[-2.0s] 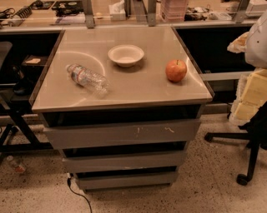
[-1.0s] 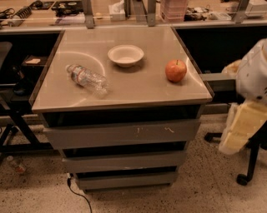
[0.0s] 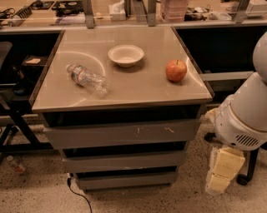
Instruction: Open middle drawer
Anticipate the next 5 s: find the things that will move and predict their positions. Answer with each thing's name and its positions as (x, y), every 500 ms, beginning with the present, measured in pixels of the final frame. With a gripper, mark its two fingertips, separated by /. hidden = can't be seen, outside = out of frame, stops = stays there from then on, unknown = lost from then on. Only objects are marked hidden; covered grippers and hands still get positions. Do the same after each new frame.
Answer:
gripper: (212, 192)/(206, 115) (197, 208)/(194, 137) (183, 211)/(182, 150) (174, 211)/(175, 156) (164, 211)/(169, 159) (155, 211)/(164, 162) (146, 206)/(157, 162) (142, 199)/(154, 158) (138, 192)/(151, 154) (137, 188)/(150, 152) (138, 185)/(150, 151)

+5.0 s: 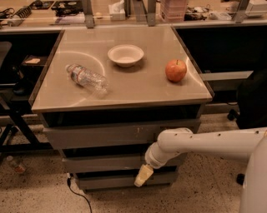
gray drawer: (124, 137) (124, 137) (124, 139) (124, 142) (125, 147) (125, 154) (125, 156) (125, 156) (125, 156) (125, 156) (125, 161)
gripper: (138, 185)/(150, 151) (136, 185)/(149, 152) (137, 188)/(148, 156) (138, 192)/(148, 160) (143, 202)/(151, 166) (148, 210)/(157, 173) (149, 211)/(159, 175) (147, 209)/(155, 171) (144, 205)/(152, 168) (149, 211)/(155, 172) (156, 211)/(161, 179)

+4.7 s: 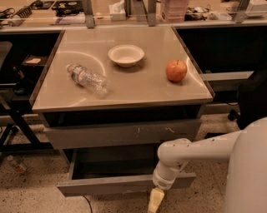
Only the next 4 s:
gray drawer: (125, 156) (125, 163) (126, 168) (126, 171) (126, 171) (126, 172) (126, 173) (127, 182) (127, 192)
gripper: (151, 211)/(157, 174) (159, 211)/(162, 181) (164, 211)/(167, 187) (166, 211)/(169, 189) (163, 211)/(166, 182) (162, 211)/(165, 185) (165, 211)/(166, 193) (172, 211)/(172, 202) (186, 211)/(185, 211)

